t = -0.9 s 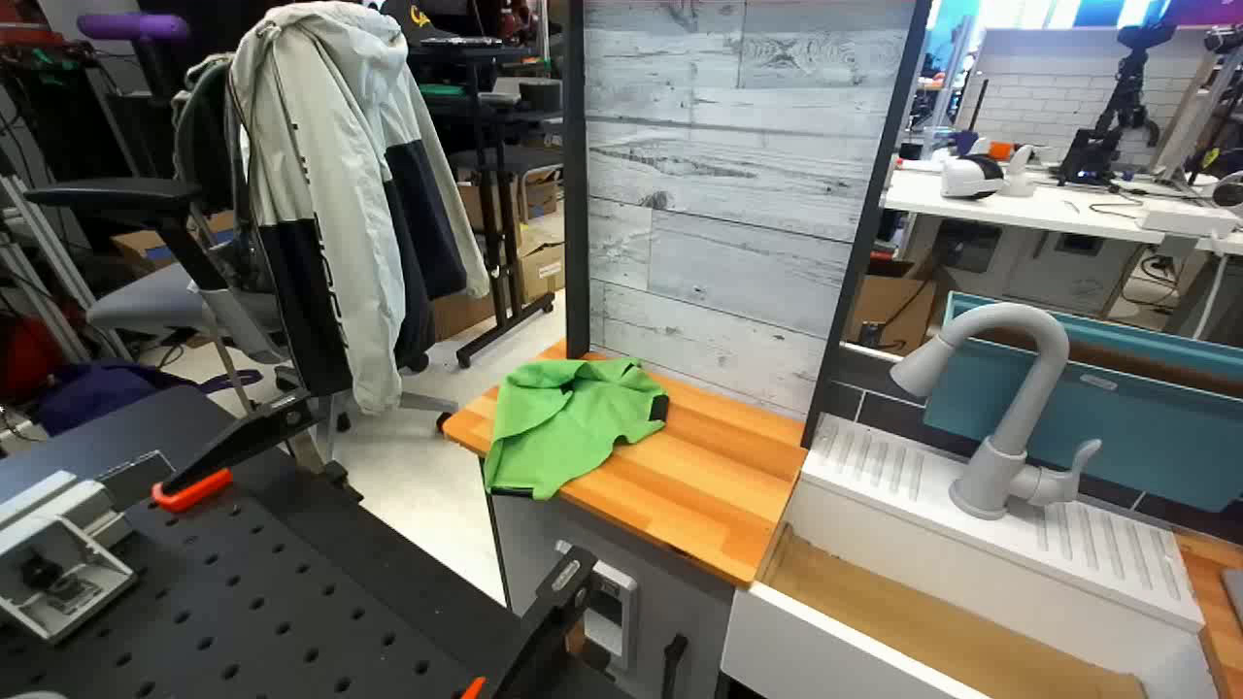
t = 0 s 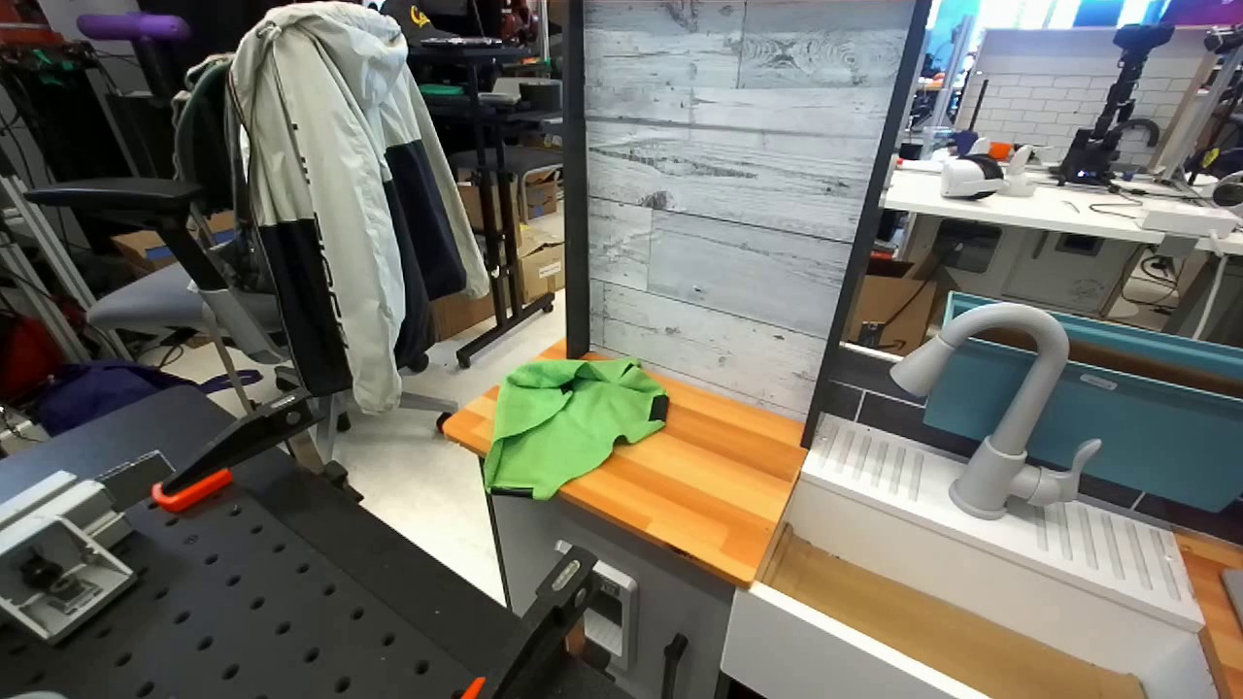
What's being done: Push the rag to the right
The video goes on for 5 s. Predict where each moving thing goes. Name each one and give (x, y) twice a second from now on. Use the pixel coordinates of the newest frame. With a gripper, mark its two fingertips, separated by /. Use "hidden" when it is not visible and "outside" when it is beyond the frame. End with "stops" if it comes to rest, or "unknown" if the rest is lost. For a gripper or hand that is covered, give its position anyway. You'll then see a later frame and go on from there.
green rag: (567, 419) (567, 419) (567, 419) (567, 419) (567, 419) (567, 419) (570, 419) (575, 418) (590, 418) (613, 425) (640, 442)
gripper: outside outside (551, 139)/(469, 133) (588, 291)/(519, 268) (584, 356)/(527, 329) (589, 395)/(537, 367) (610, 417)/(560, 389) (631, 423)/(582, 396) (647, 421)/(598, 395) (674, 428)/(623, 402) (701, 456)/(649, 426)

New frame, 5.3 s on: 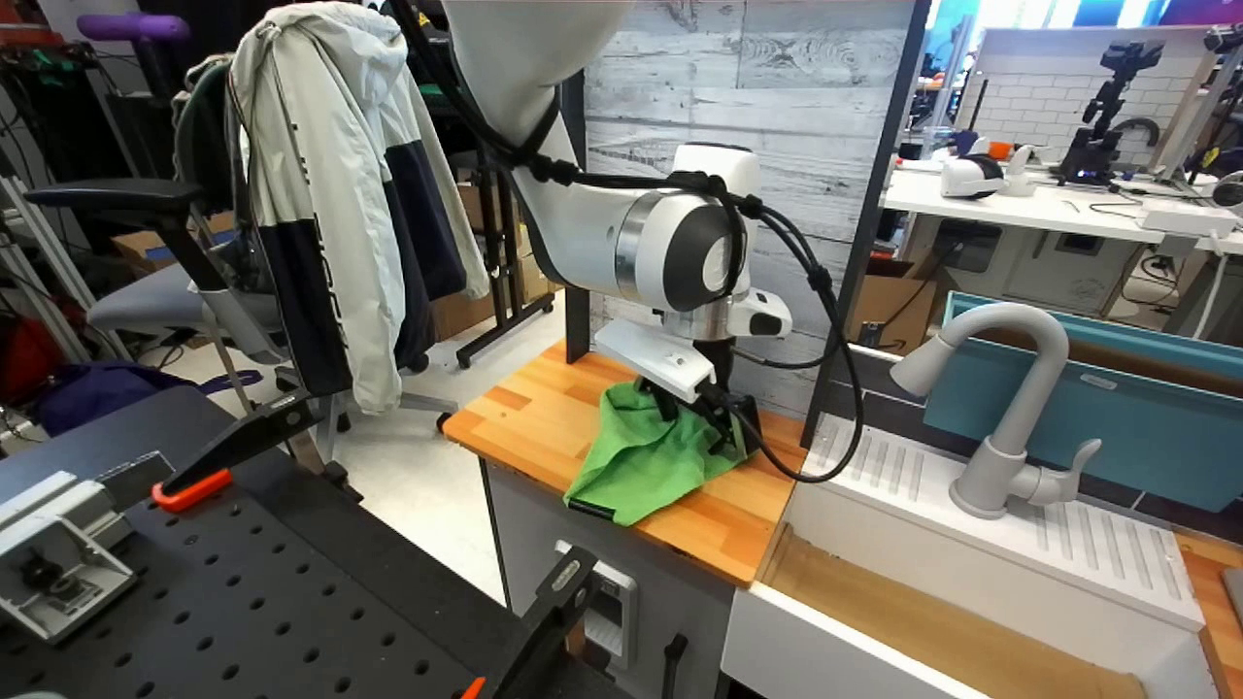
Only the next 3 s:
green rag: (655, 450) (671, 463) (681, 479) (693, 493) (699, 503) stops
gripper: (717, 466)/(664, 433) (737, 485)/(685, 446) (746, 502)/(693, 458) (754, 532)/(701, 480) (764, 553)/(710, 495) (767, 519)/(711, 463) (765, 464)/(704, 413)

